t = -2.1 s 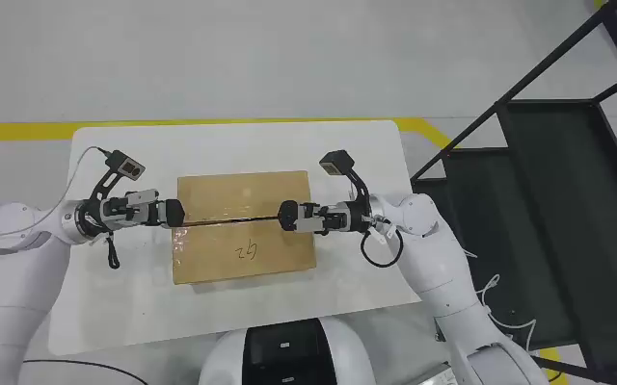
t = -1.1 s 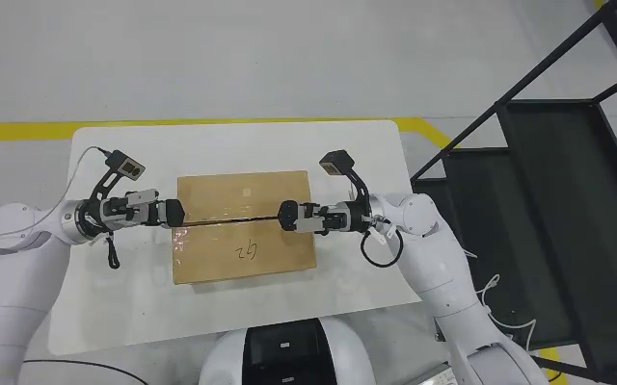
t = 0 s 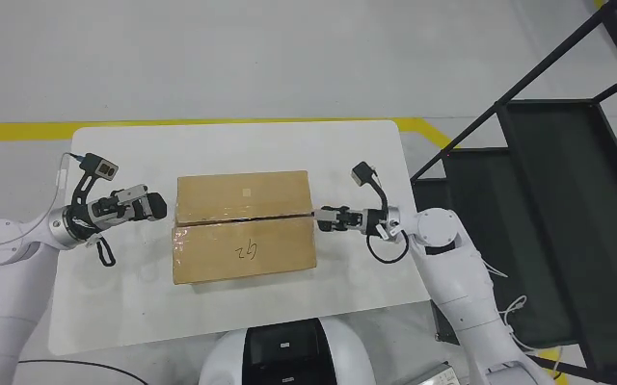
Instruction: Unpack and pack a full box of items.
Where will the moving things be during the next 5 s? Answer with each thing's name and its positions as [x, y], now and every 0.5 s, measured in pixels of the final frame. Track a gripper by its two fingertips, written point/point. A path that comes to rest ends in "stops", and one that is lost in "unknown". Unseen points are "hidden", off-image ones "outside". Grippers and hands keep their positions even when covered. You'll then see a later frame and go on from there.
robot's left gripper: [170, 202]/[143, 189] [170, 202]/[143, 189] [170, 202]/[143, 189] [170, 202]/[143, 189] [170, 202]/[143, 189] [171, 202]/[144, 189] [182, 230]/[150, 219] [191, 235]/[168, 217] [189, 205]/[147, 182] [191, 166]/[143, 130] [204, 145]/[177, 102]
robot's right gripper: [314, 214]/[318, 218] [308, 221]/[305, 225] [326, 246]/[306, 247] [287, 310]/[287, 299] [273, 314]/[288, 298] [270, 315]/[286, 290] [293, 305]/[289, 275] [298, 292]/[292, 265] [304, 286]/[296, 259] [306, 279]/[301, 254] [305, 271]/[302, 249]

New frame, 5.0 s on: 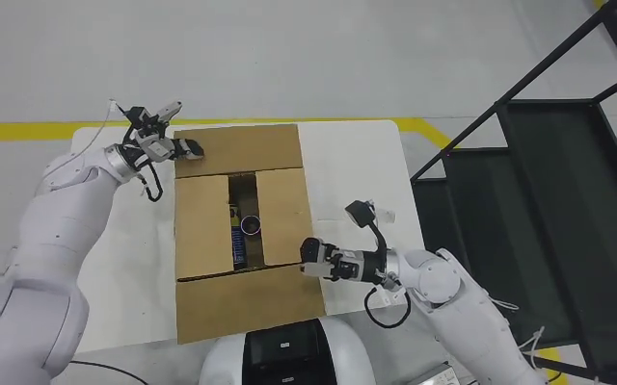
robot's left gripper: [204, 145]/[177, 102] [190, 161]/[190, 121] [163, 140]/[142, 105] [180, 180]/[169, 159] [183, 182]/[174, 162] [180, 188]/[165, 179] [163, 170]/[129, 158] [148, 168]/[104, 160] [151, 186]/[140, 154] [166, 196]/[168, 162] [177, 181]/[171, 165]
robot's right gripper: [305, 271]/[302, 249] [297, 266]/[297, 247] [247, 242]/[272, 233] [221, 250]/[246, 249] [222, 246]/[247, 247] [198, 251]/[234, 257] [140, 285]/[176, 261] [99, 301]/[144, 274] [112, 269]/[155, 244] [213, 252]/[241, 233] [257, 249]/[275, 237]

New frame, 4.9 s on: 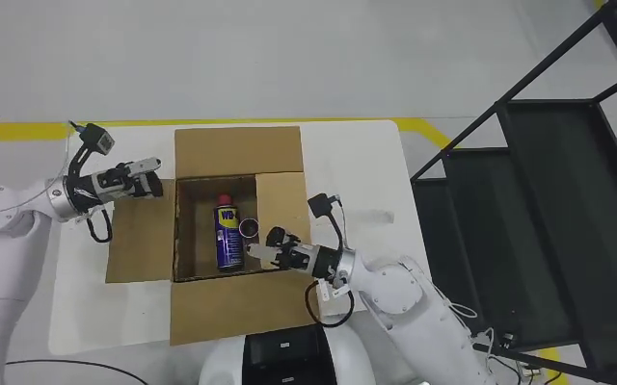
robot's left gripper: [167, 182]/[157, 162] [235, 196]/[248, 184] [258, 194]/[278, 179] [271, 187]/[279, 170] [295, 199]/[304, 183] [267, 173]/[272, 155] [217, 165]/[211, 148] [157, 164]/[132, 147] [142, 165]/[113, 146] stops
robot's right gripper: [250, 250]/[269, 238] [280, 257]/[294, 245] [275, 261]/[290, 249] [262, 280]/[278, 259] [253, 283]/[275, 261] [320, 239]/[338, 251] [309, 220]/[326, 239] [257, 233]/[295, 231] [218, 241]/[274, 232] [218, 241]/[274, 233] [224, 235]/[280, 226]

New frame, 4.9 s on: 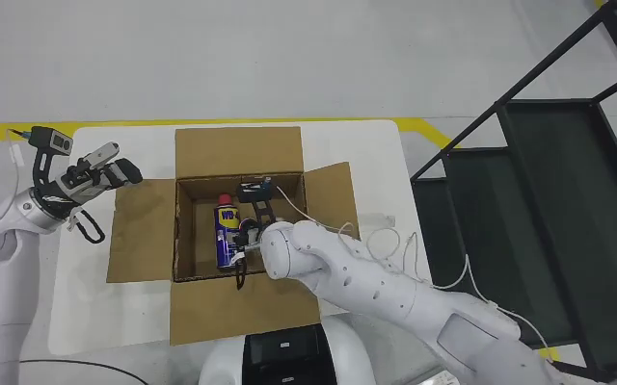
blue WD-40 spray can: [228, 233] [228, 233] [227, 233] [227, 233] [226, 233] [221, 234] [227, 233] [245, 230] [256, 229] stops
dark cylindrical tube: [249, 228] hidden hidden hidden hidden [243, 210] [260, 209] [287, 213] [298, 214] [315, 206] [392, 181]
robot's right gripper: [224, 236]/[280, 228] [228, 229]/[276, 224] [231, 227]/[273, 224] [231, 230]/[272, 227] [239, 231]/[263, 230] [228, 222]/[253, 220] [238, 209]/[265, 204] [289, 215]/[316, 209] [288, 217]/[315, 211] [296, 214]/[323, 207] [392, 174]/[413, 181]

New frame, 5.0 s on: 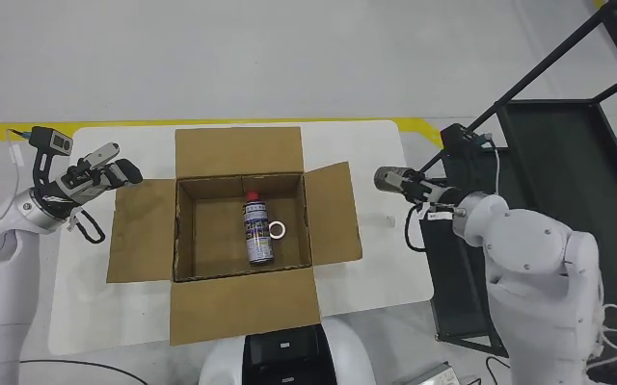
dark cylindrical tube: [391, 180] [395, 188] [396, 195] [388, 196] [384, 191] [385, 190] [385, 190] [385, 190] hidden hidden hidden
robot's right gripper: [385, 176]/[406, 183] [404, 182]/[424, 192] [387, 189]/[407, 198] [380, 190]/[400, 199] [375, 185]/[394, 195] [377, 184]/[396, 194] [374, 182]/[393, 193] [374, 159]/[411, 187] [356, 150]/[405, 166] [305, 169]/[361, 171] [298, 174]/[354, 172]

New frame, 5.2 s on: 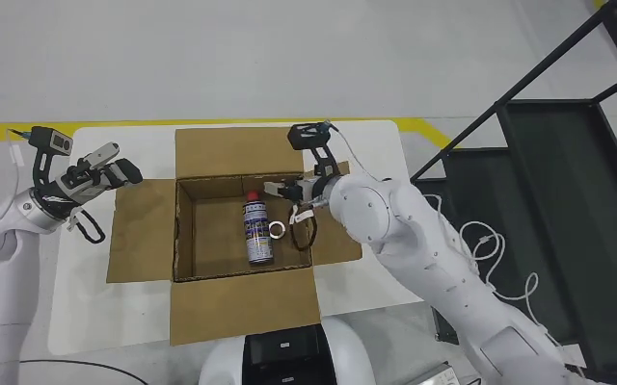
blue WD-40 spray can: [256, 229] [256, 229] [256, 229] [256, 229] [254, 228] [243, 221] [244, 212] [279, 195] [301, 187] [342, 190] [404, 192]
robot's right gripper: [263, 187]/[319, 176] [227, 228]/[281, 210] [224, 234]/[277, 222] [225, 234]/[277, 225] [230, 234]/[273, 228] [228, 226]/[253, 221] [235, 215]/[261, 209] [262, 200]/[282, 193] [293, 195]/[310, 186] [324, 187]/[337, 179] [398, 199]/[406, 193]

